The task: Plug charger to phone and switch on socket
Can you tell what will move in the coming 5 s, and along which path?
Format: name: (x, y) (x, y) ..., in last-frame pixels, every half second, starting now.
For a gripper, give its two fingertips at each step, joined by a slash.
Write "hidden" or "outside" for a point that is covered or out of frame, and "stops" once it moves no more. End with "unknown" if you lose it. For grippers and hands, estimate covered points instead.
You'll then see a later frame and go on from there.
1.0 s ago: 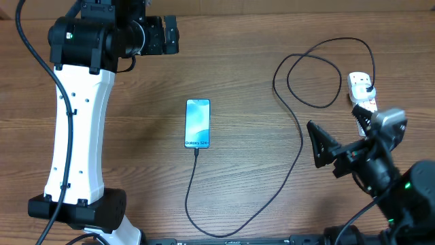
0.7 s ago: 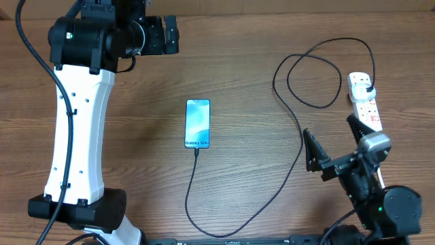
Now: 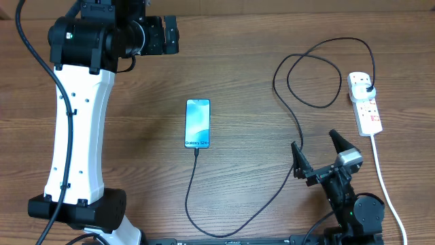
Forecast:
robot's left gripper: (137, 39)/(177, 35) (137, 39)/(177, 35) (137, 39)/(177, 35) (130, 83)/(170, 80) (109, 120)/(150, 118) (111, 126)/(153, 133) (117, 137)/(156, 142) (122, 141)/(159, 146) stops

